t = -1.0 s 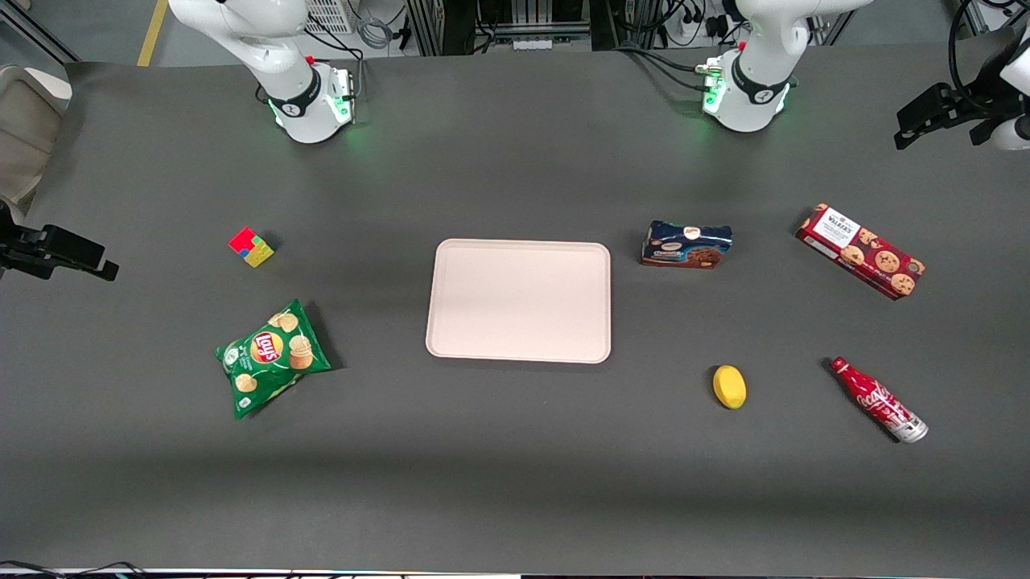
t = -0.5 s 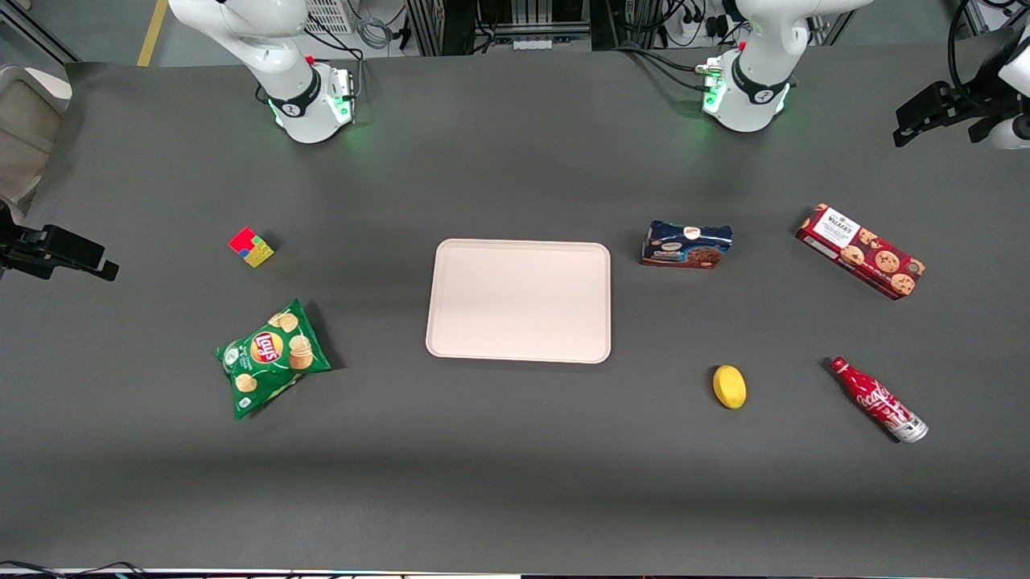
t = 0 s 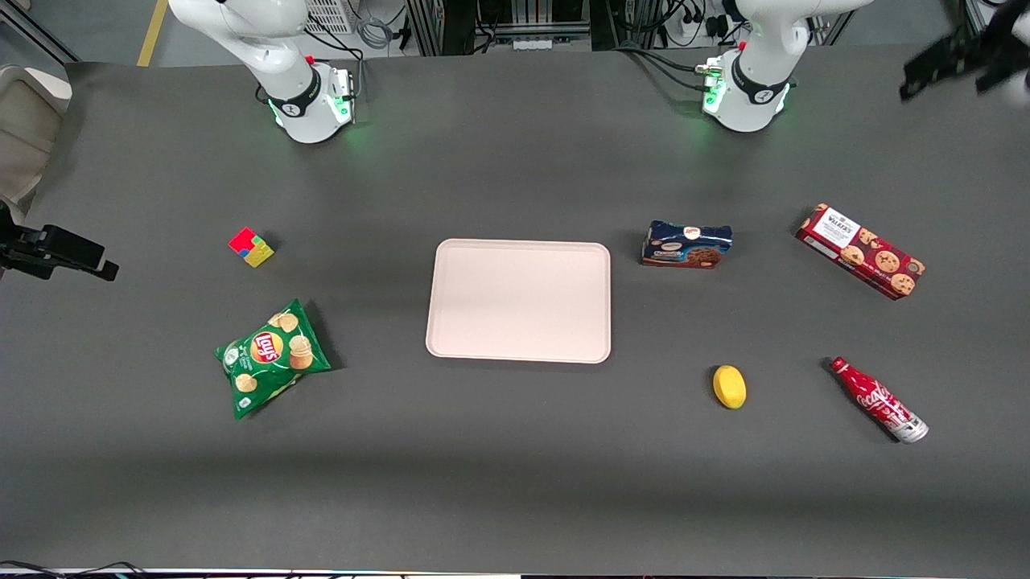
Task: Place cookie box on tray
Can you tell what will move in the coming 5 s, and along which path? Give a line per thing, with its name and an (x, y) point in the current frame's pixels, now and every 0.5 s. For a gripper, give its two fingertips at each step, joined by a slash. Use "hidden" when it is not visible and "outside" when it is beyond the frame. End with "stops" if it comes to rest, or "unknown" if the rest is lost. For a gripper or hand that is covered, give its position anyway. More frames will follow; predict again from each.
blue cookie box: (686, 244) (686, 244) (686, 244) (686, 244) (686, 244) (686, 244) (684, 248) (701, 266) (666, 262) (606, 276) (587, 289)
right gripper: (903, 100)/(901, 88) outside (752, 196)/(740, 188) (718, 232)/(712, 223) (694, 248)/(694, 235) (687, 254)/(690, 238) (686, 248)/(690, 236) (702, 266)/(707, 255) (661, 264)/(669, 254) (599, 278)/(610, 270) (578, 290)/(594, 286)

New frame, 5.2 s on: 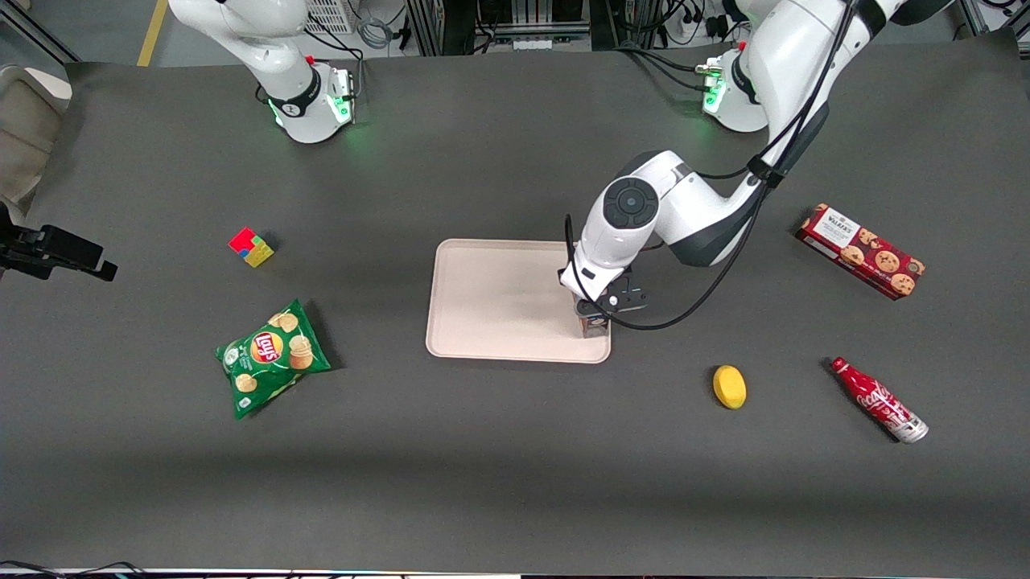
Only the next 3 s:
right gripper: (581, 293)/(599, 291) (581, 296)/(600, 294) (580, 295)/(604, 293) (595, 284)/(611, 277) (757, 200)/(756, 185) (902, 124)/(896, 110) (922, 117)/(917, 106)

